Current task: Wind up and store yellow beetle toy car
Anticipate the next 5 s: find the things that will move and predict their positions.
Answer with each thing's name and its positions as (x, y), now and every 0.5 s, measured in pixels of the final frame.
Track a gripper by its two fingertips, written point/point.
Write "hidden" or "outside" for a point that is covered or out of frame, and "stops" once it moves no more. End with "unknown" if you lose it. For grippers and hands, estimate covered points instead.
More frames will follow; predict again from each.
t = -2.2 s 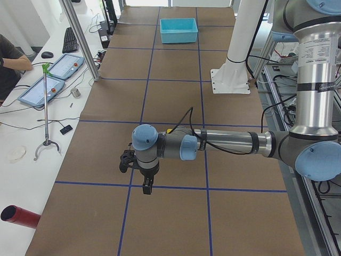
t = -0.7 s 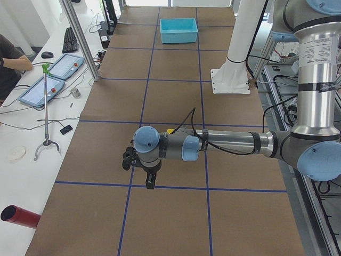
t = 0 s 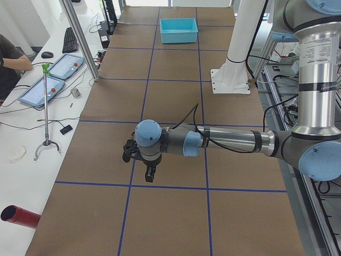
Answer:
robot's left gripper: (152, 178)/(156, 159) (153, 173)/(159, 155) (156, 157)/(166, 143) (163, 141)/(176, 131) (170, 133)/(184, 128) (177, 134)/(192, 131) (174, 135)/(189, 137) (166, 133)/(180, 135) (164, 129)/(178, 131) (167, 131)/(182, 133) (167, 134)/(181, 136)

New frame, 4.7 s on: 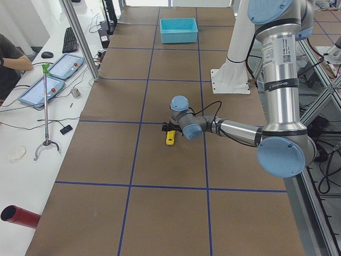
yellow beetle toy car: (170, 137) (170, 137) (170, 137) (170, 137) (170, 137) (170, 137) (170, 136) (169, 135) (167, 127) (164, 116) (162, 105)
robot's left gripper: (167, 133)/(182, 135) (165, 135)/(180, 136) (163, 134)/(177, 136) (163, 136)/(177, 137) (165, 136)/(178, 137) (165, 136)/(178, 137) (165, 136)/(177, 137) (166, 136)/(173, 136) (161, 124)/(168, 125) (159, 106)/(166, 107) (159, 99)/(165, 100)

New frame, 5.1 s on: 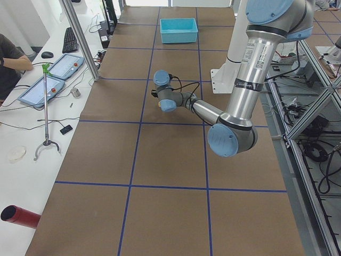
yellow beetle toy car: (161, 102) hidden hidden hidden hidden (164, 117) (164, 118) (164, 118) hidden hidden hidden
robot's left gripper: (160, 99)/(166, 100) (162, 101)/(168, 102) (163, 106)/(169, 107) (162, 109)/(169, 110) (163, 112)/(169, 112) (162, 114)/(169, 115) (162, 115)/(168, 116) (162, 116)/(168, 117) (162, 117)/(169, 118) (160, 117)/(171, 118) (159, 117)/(172, 118)

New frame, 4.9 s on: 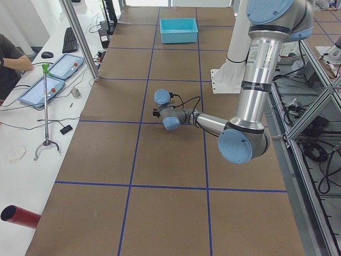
yellow beetle toy car: hidden (172, 77) (173, 71) (174, 65) stops
robot's left gripper: (159, 117)/(172, 118) (158, 117)/(171, 118) (155, 119)/(168, 119) (155, 134)/(169, 131) (149, 160)/(164, 151) (152, 188)/(165, 173) (156, 193)/(163, 174) (154, 189)/(160, 170) (158, 191)/(164, 172) (159, 188)/(165, 168) (154, 192)/(160, 172)
robot's right gripper: (174, 0)/outside (174, 0)/outside (174, 0)/outside (174, 0)/outside outside outside (165, 8)/(162, 4) (162, 18)/(158, 14) (163, 26)/(155, 23) (169, 41)/(159, 39) (172, 52)/(161, 51)

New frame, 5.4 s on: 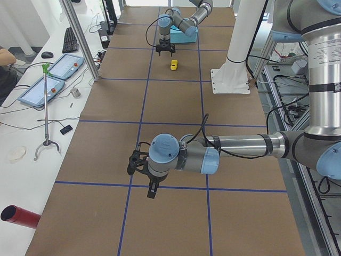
yellow beetle toy car: (174, 65) (174, 65) (174, 65) (174, 65) (174, 65) (174, 65) (172, 61) (170, 54) (168, 47) (170, 36) (173, 25)
robot's right gripper: (171, 57)/(161, 56) (176, 61)/(165, 61) (181, 61)/(170, 60) (183, 61)/(172, 61) (182, 62)/(172, 61) (180, 61)/(169, 61) (177, 63)/(169, 63) (175, 61)/(169, 61) (170, 45)/(164, 44) (167, 27)/(162, 26) (175, 18)/(171, 17)

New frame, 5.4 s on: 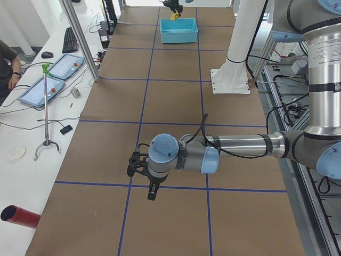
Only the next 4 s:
yellow beetle toy car: (174, 17) (174, 23) (173, 29) stops
robot's right gripper: (180, 17)/(176, 16) (180, 18)/(176, 17) (178, 20)/(173, 18) (175, 18)/(169, 16) (173, 6)/(170, 2) (172, 1)/outside outside stops

